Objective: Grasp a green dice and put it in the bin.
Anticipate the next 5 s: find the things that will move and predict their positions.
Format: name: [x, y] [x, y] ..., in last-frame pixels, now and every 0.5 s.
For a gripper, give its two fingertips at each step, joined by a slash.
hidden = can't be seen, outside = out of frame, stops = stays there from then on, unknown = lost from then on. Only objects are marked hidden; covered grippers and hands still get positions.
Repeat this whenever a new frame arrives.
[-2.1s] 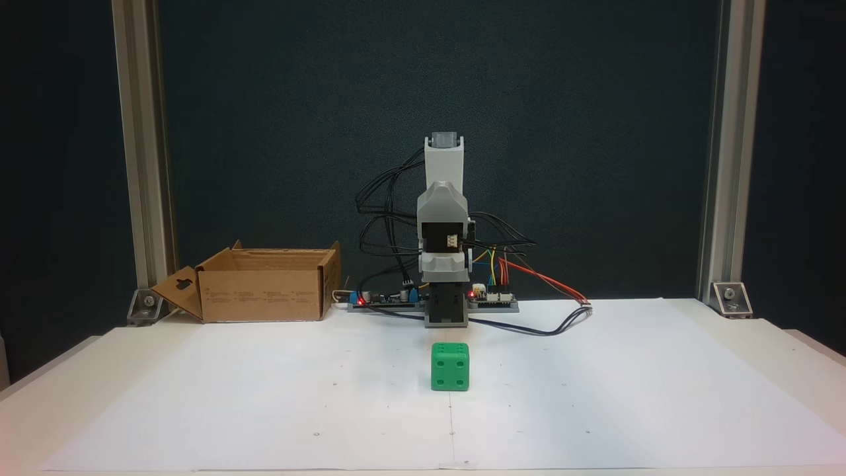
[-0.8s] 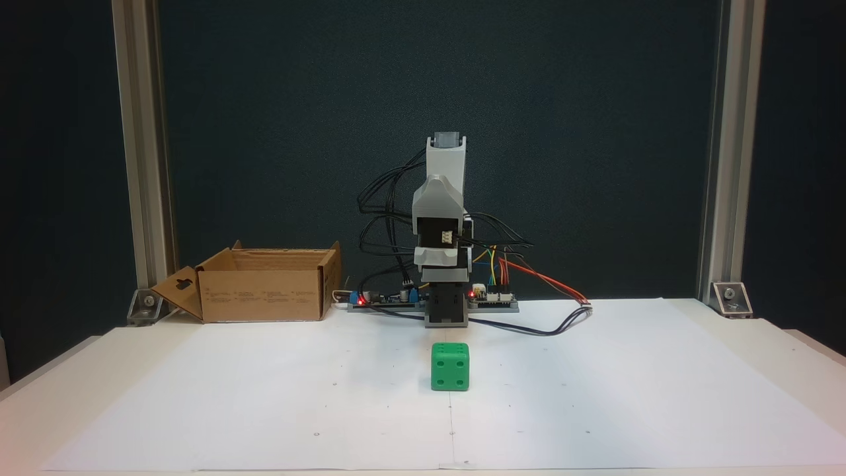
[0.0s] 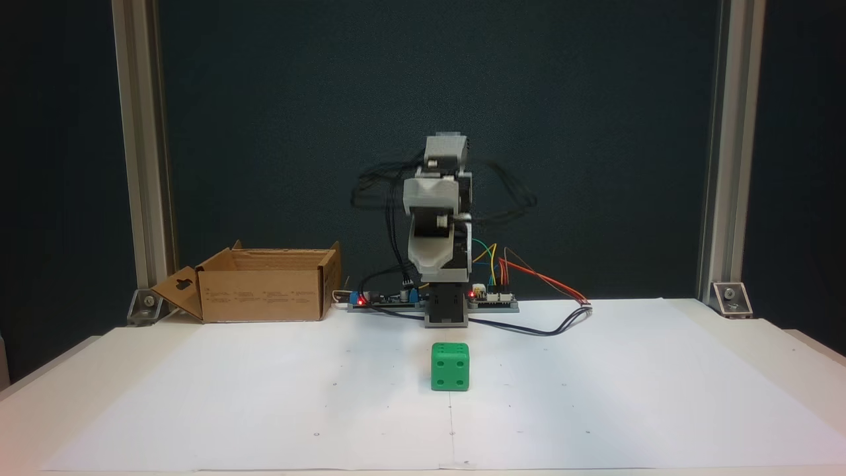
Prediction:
gripper: [432, 186]/[434, 244] [452, 188]/[454, 228] [450, 268]/[454, 267] [449, 283]/[454, 278] [449, 283]/[454, 279] [449, 315]/[454, 304] [449, 320]/[453, 307] [446, 324]/[452, 306] [445, 335]/[452, 316] [445, 364]/[452, 342] [445, 376]/[452, 354]

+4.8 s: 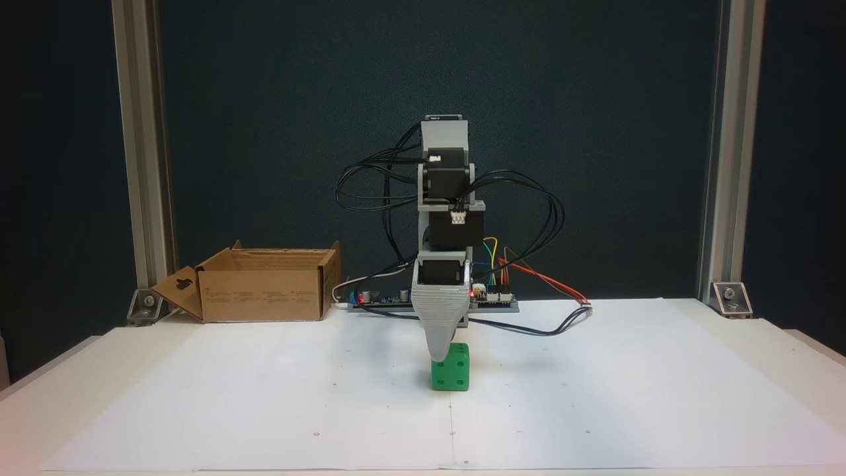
green dice: [449, 366] [449, 366] [449, 366] [449, 366] [449, 366] [449, 366] [449, 366] [436, 300] [365, 230] [299, 218] [281, 243]
gripper: [445, 374]/[452, 352] [445, 382]/[452, 358] [445, 397]/[451, 370] [445, 404]/[451, 377] [447, 409]/[453, 380] [449, 407]/[454, 383] [453, 400]/[455, 386] [444, 343]/[448, 335] [348, 227]/[364, 236] [270, 208]/[291, 216] [262, 253]/[281, 257]

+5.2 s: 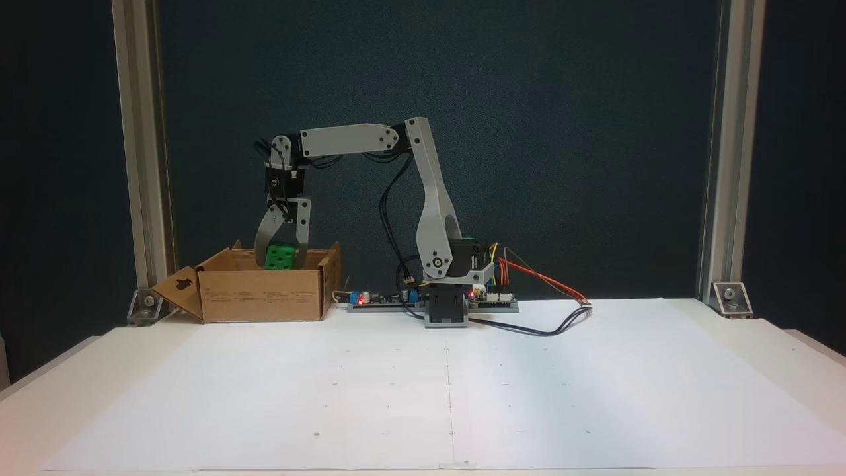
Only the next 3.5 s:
gripper: [262, 261]/[282, 264] [215, 224]/[251, 237] [210, 106]/[245, 151] [459, 112]/[457, 163] [445, 142]/[446, 202] [426, 120]/[428, 187] [433, 152]/[433, 213] [456, 164]/[458, 223]

